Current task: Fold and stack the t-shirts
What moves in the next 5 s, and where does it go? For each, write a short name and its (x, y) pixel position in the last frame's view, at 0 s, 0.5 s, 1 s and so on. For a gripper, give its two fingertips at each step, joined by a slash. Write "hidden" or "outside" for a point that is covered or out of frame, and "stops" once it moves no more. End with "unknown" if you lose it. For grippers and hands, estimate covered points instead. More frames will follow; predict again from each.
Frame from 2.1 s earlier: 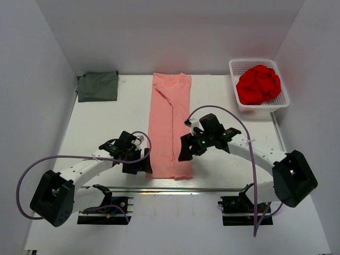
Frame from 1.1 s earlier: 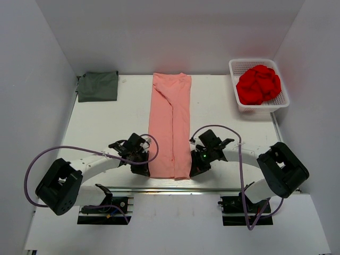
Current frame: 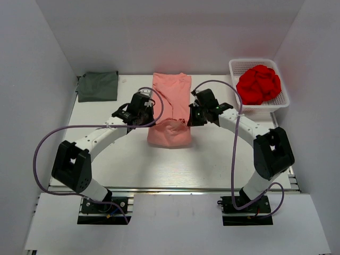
pink t-shirt: (171, 112) (171, 108) (170, 105) (170, 105) (170, 105) (170, 105) (170, 106) (172, 108) (172, 110) (171, 117) (172, 126)
robot's left gripper: (154, 123)/(154, 123) (151, 109)/(151, 109) (153, 102)/(153, 102) (144, 98)/(158, 97) (140, 109)/(155, 108) (142, 131)/(156, 130) (143, 133)/(157, 132) (146, 134)/(155, 134) (154, 139)/(154, 139) (157, 136)/(157, 136) (162, 132)/(162, 132)
robot's right gripper: (188, 125)/(188, 125) (191, 108)/(191, 108) (190, 102)/(190, 102) (182, 98)/(192, 98) (183, 107)/(194, 107) (184, 123)/(194, 124) (185, 130)/(188, 131) (188, 135)/(188, 135) (188, 136)/(188, 136) (193, 136)/(193, 136) (194, 133)/(194, 133)

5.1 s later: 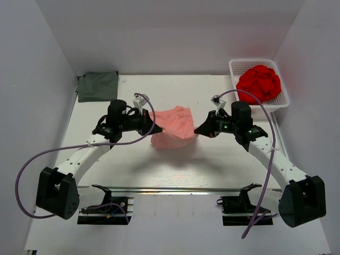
pink t-shirt: (173, 127) (174, 128) (171, 122) (168, 118) (168, 121) (172, 131) (172, 131) (172, 127) (172, 125) stops
robot's left gripper: (162, 130)/(162, 130) (156, 121)/(156, 121) (151, 114)/(151, 114) (147, 110)/(147, 110) (147, 126)/(147, 126) (148, 129)/(148, 129) (150, 119)/(150, 119) (150, 111)/(150, 111) (145, 109)/(153, 106) (149, 103)/(158, 102) (159, 114)/(166, 112)
robot's right gripper: (195, 130)/(195, 130) (195, 120)/(195, 120) (190, 106)/(190, 106) (184, 102)/(184, 102) (193, 127)/(193, 127) (194, 131)/(194, 131) (193, 119)/(193, 119) (189, 108)/(189, 108) (184, 101)/(193, 104) (180, 107)/(188, 107) (175, 129)/(181, 132)

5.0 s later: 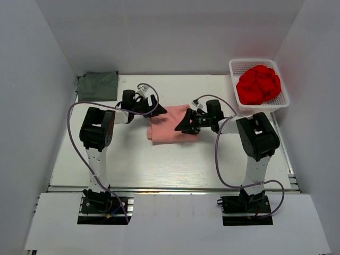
pink t-shirt: (172, 124) (172, 124) (172, 125) (173, 125) (173, 124) (173, 124) (173, 124) (173, 124) (165, 116) (143, 98) (116, 79)
robot's left gripper: (159, 114)/(166, 112) (158, 111)/(166, 110) (159, 100)/(166, 100) (157, 109)/(164, 107) (150, 97)/(160, 96) (150, 118)/(164, 117) (147, 127)/(162, 126) (158, 125)/(160, 124) (154, 112)/(154, 112) (131, 87)/(131, 87) (109, 70)/(109, 70)
robot's right gripper: (175, 129)/(181, 132) (177, 127)/(184, 130) (171, 100)/(178, 101) (177, 104)/(183, 108) (182, 97)/(190, 96) (191, 119)/(203, 117) (195, 126)/(207, 125) (198, 131)/(211, 130) (201, 132)/(214, 131) (201, 133)/(214, 133) (197, 130)/(210, 130)

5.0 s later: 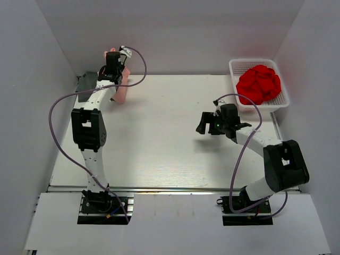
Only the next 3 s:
pink t-shirt: (114, 78) (102, 76) (96, 81) (95, 83) stops
robot's left gripper: (109, 70)/(109, 70) (92, 67)/(93, 67) (83, 77)/(84, 77) (65, 79)/(80, 80) (82, 67)/(99, 66) (128, 104)/(144, 104) (142, 129)/(157, 132)
robot's right gripper: (197, 130)/(210, 130) (194, 126)/(206, 127) (191, 123)/(203, 124) (190, 123)/(202, 124) (190, 122)/(202, 122) (197, 134)/(210, 133) (200, 138)/(213, 138)

